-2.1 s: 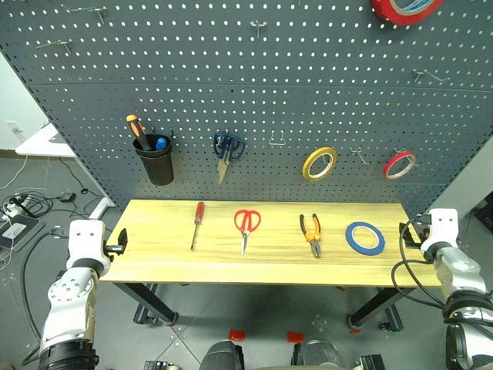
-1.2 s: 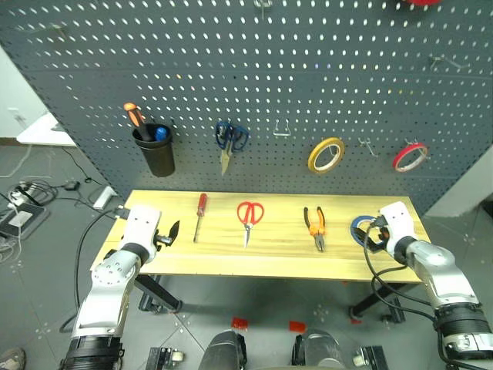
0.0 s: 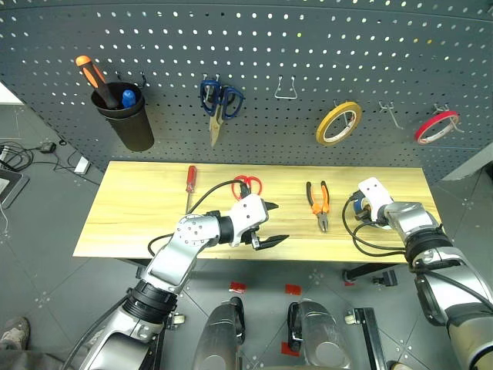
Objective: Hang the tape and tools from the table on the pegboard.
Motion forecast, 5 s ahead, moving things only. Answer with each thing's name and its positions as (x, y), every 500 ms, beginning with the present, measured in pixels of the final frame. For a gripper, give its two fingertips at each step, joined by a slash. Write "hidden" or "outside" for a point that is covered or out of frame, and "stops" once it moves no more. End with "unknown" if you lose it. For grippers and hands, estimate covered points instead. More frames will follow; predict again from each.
blue tape roll: (373, 208) (383, 172) (386, 134) (368, 118) (369, 121) (372, 119) (370, 116) (375, 116) (378, 115) (378, 114) (374, 113)
orange and black pliers: (320, 205) (317, 204) (314, 203) (312, 203) (310, 201) (309, 199) (307, 197) (306, 192) (302, 184) (287, 150) (259, 38)
red-handled scissors: (246, 195) (244, 197) (241, 197) (239, 198) (237, 197) (237, 195) (236, 193) stops
red-handled screwdriver: (190, 189) (188, 190) (185, 191) (183, 193) (180, 192) (180, 190) (179, 189) stops
left gripper: (290, 236)/(279, 206) (304, 198)/(288, 169) (310, 165)/(290, 137) (297, 176)/(278, 150) (262, 222)/(249, 193) (246, 246)/(237, 215) (247, 242)/(239, 211) (242, 234)/(230, 207) (227, 219)/(208, 197) (211, 202)/(186, 184) (208, 179)/(182, 160)
right gripper: (362, 217)/(374, 214) (362, 187)/(371, 184) (359, 154)/(374, 151) (353, 144)/(397, 138) (321, 182)/(358, 179) (297, 201)/(325, 200) (297, 198)/(316, 197) (298, 197)/(309, 196) (296, 193)/(306, 191) (284, 166)/(294, 164) (256, 64)/(268, 61)

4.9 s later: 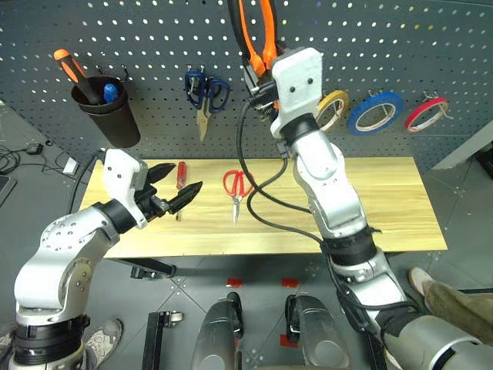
blue tape roll: (375, 113) (370, 114) (376, 114) (379, 115) (385, 117) (383, 117) (371, 121) (367, 126) (363, 124) stops
orange and black pliers: (257, 42) (264, 22) (275, 41) (286, 59) (292, 68) (289, 69) (287, 75) (285, 81) (275, 82) stops
red-handled scissors: (238, 190) (236, 191) (238, 190) (241, 190) (242, 190) (241, 190) (240, 193) (238, 196) (226, 172) (201, 126) (196, 115)
left gripper: (203, 182)/(176, 163) (229, 168)/(203, 146) (228, 165)/(203, 144) (227, 162)/(200, 143) (230, 185)/(199, 173) (237, 205)/(205, 200) (247, 214)/(221, 209) (233, 210)/(227, 209) (218, 190)/(213, 188) (189, 151)/(183, 150) (186, 138)/(180, 136)
right gripper: (255, 69)/(267, 66) (260, 45)/(272, 41) (262, 70)/(283, 65) (266, 95)/(297, 89) (268, 137)/(308, 129) (260, 200)/(287, 181) (260, 218)/(283, 197) (263, 220)/(285, 198) (256, 203)/(280, 171) (247, 187)/(276, 150) (241, 174)/(271, 138)

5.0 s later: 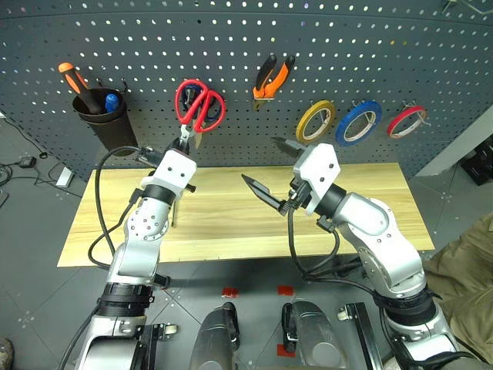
blue tape roll: (359, 123) (354, 123) (361, 114) (368, 101) (367, 97) (363, 98) (347, 119) (345, 132) (345, 133) (336, 132) (330, 129)
orange and black pliers: (272, 81) (270, 81) (274, 68) (273, 49) (267, 45) (260, 47) (261, 76) (264, 92) (263, 96) (253, 96) (245, 96)
red-handled scissors: (196, 115) (199, 118) (197, 106) (187, 94) (179, 91) (173, 92) (186, 113) (195, 124) (193, 127) (184, 129) (176, 130)
red-handled screwdriver: (175, 193) hidden (174, 184) (167, 177) (157, 185) (144, 200) (122, 168) (26, 54) (52, 36) (77, 59) (75, 63)
left gripper: (186, 138)/(180, 136) (200, 181)/(160, 176) (171, 185)/(132, 182) (171, 183)/(140, 182) (162, 187)/(144, 186) (147, 198)/(139, 197) (126, 169)/(117, 167) (33, 47)/(23, 46) (57, 34)/(46, 33) (82, 59)/(72, 59) (82, 65)/(67, 64)
right gripper: (241, 174)/(271, 138) (239, 180)/(268, 147) (218, 191)/(246, 166) (212, 191)/(239, 168) (214, 191)/(241, 169) (217, 193)/(245, 171) (215, 190)/(241, 155) (204, 172)/(233, 134) (181, 148)/(214, 109) (171, 148)/(206, 109) (174, 146)/(210, 107)

